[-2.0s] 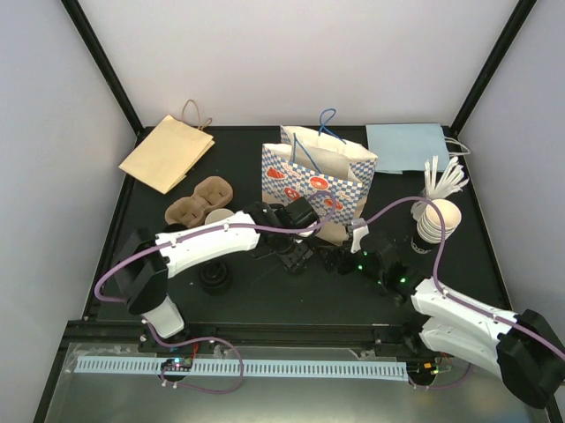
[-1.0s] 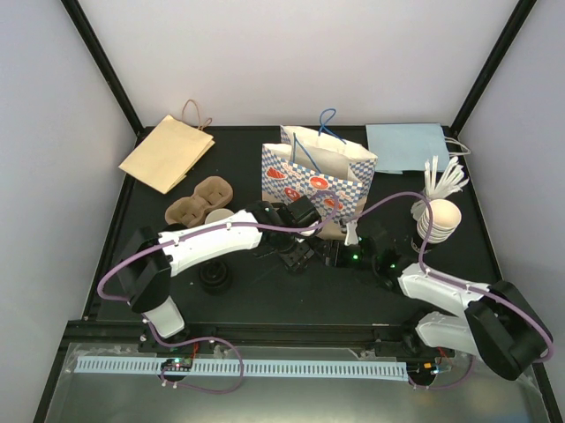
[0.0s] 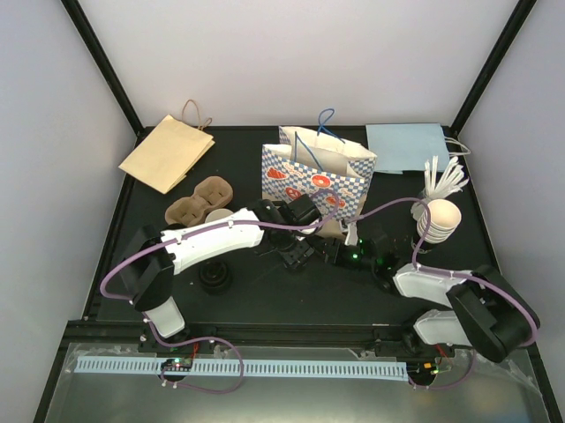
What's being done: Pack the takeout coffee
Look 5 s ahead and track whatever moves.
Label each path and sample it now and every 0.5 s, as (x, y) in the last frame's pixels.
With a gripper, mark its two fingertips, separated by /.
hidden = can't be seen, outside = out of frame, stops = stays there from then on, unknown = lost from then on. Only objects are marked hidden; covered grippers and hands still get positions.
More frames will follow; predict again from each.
black lidded coffee cup: (297, 257) (299, 258) (300, 259) (301, 259) (301, 259) (302, 260) (303, 261) (304, 263) (304, 265) stops
robot's left gripper: (286, 243)/(303, 261) (290, 243)/(307, 262) (291, 244)/(308, 264) (291, 245)/(308, 264) (292, 244)/(308, 264) (294, 245)/(310, 264) (295, 247)/(311, 267) (296, 251)/(311, 271) (296, 252)/(311, 273) stops
robot's right gripper: (310, 248)/(320, 251) (322, 246)/(333, 249) (316, 244)/(326, 248) (312, 238)/(320, 242) (309, 238)/(316, 241) (311, 240)/(315, 243) (312, 240)/(318, 243) (304, 239)/(310, 242) (303, 242)/(308, 244) (308, 243)/(314, 244) (322, 251)/(330, 253)

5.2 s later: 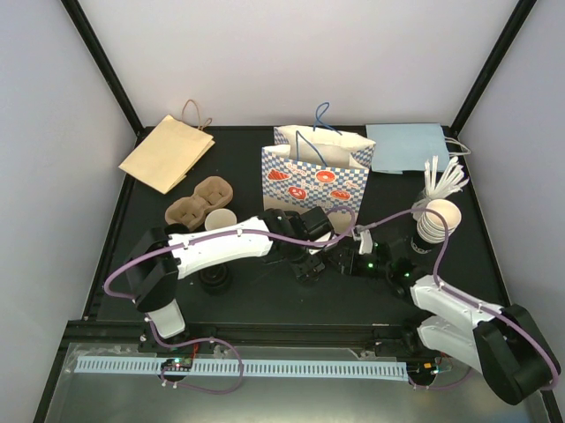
robot's left gripper: (299, 254)/(314, 275) (299, 254)/(314, 275) (299, 254)/(314, 275) (299, 255)/(315, 275) (299, 254)/(314, 275) (295, 252)/(311, 273) (292, 253)/(308, 273) (287, 254)/(304, 273) (292, 253)/(308, 273) stops
robot's right gripper: (325, 258)/(333, 260) (328, 262)/(337, 263) (326, 266)/(334, 267) (323, 266)/(330, 267) (323, 266)/(328, 267) (319, 263)/(323, 265) (316, 263)/(320, 265) (311, 262)/(315, 264) (324, 275)/(332, 276) (319, 259)/(324, 261) (318, 256)/(322, 258)

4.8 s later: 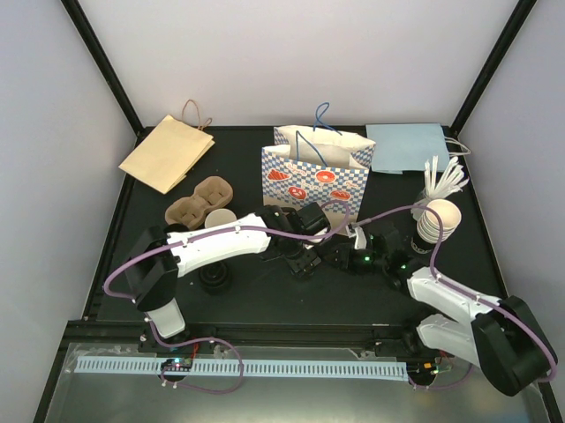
robot's right gripper: (320, 257)/(325, 259) (317, 256)/(321, 258) (317, 259)/(320, 261) (319, 256)/(322, 258) (319, 253)/(323, 256) (320, 246)/(323, 247) (321, 248)/(321, 248) (318, 249)/(318, 249) (314, 246)/(314, 246) (314, 244)/(314, 244) (335, 237)/(335, 237)

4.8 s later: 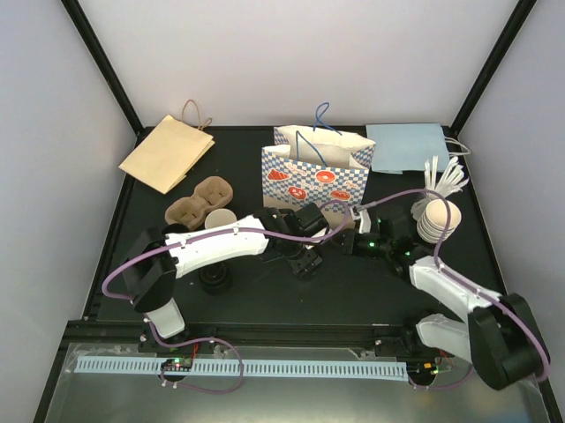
black lidded coffee cup: (304, 265) (300, 265) (292, 263) (289, 262) (287, 258) (282, 254) (270, 251) (263, 251) stops
robot's left gripper: (294, 253)/(310, 272) (293, 248)/(314, 273) (283, 257)/(305, 282) (281, 250)/(303, 275) (276, 244)/(299, 270) (285, 245)/(309, 271) (289, 236)/(314, 260) (256, 230)/(285, 244) (233, 243)/(261, 249) (234, 246)/(260, 249) (243, 246)/(262, 246)
robot's right gripper: (326, 239)/(326, 239) (340, 241)/(340, 242) (340, 244)/(343, 243) (340, 246)/(344, 245) (334, 250)/(344, 249) (317, 259)/(328, 259) (316, 267)/(327, 270) (316, 259)/(330, 258) (311, 256)/(327, 251) stops

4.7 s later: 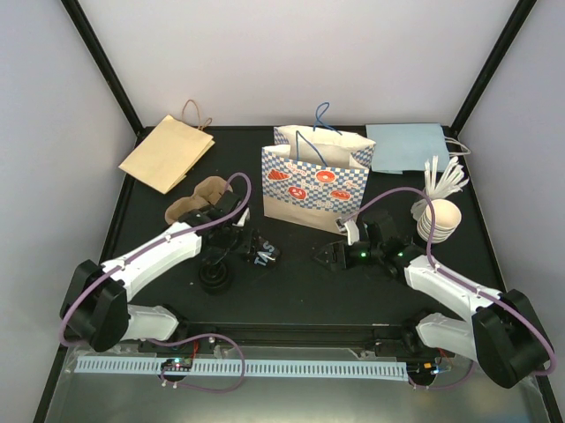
black lidded coffee cup: (262, 251) (266, 249) (268, 247) (270, 244) (272, 242) (275, 240) (275, 239) (276, 238) (277, 236) (279, 234) (282, 235)
robot's left gripper: (236, 245)/(259, 246) (247, 247)/(264, 247) (239, 247)/(260, 246) (245, 245)/(264, 245) (250, 242)/(266, 243) (255, 242)/(266, 243) (253, 242)/(268, 244) (257, 238)/(266, 240) (257, 236)/(269, 238) (255, 229)/(271, 233) (261, 230)/(275, 233)

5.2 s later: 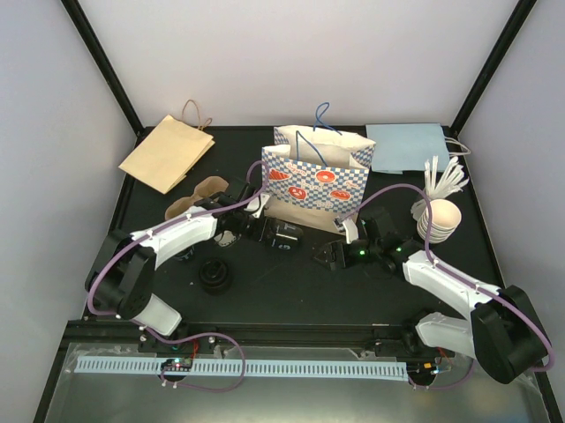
black lidded coffee cup: (283, 235) (286, 238) (282, 236) (273, 234) (267, 233) (267, 233) (267, 233) (267, 235) stops
robot's left gripper: (265, 232)/(275, 235) (269, 234)/(276, 236) (276, 225)/(284, 230) (264, 233)/(268, 240) (268, 234)/(271, 241) (270, 237)/(278, 253) (276, 233)/(297, 261) (269, 225)/(298, 249) (235, 215)/(268, 229) (213, 206)/(246, 211) (207, 204)/(240, 207)
robot's right gripper: (310, 258)/(328, 253) (310, 258)/(328, 253) (314, 252)/(333, 246) (350, 233)/(379, 235) (369, 230)/(399, 237) (374, 228)/(405, 237) (370, 229)/(401, 237) (355, 228)/(386, 230) (306, 235)/(335, 226) (277, 241)/(306, 227) (261, 240)/(290, 226)

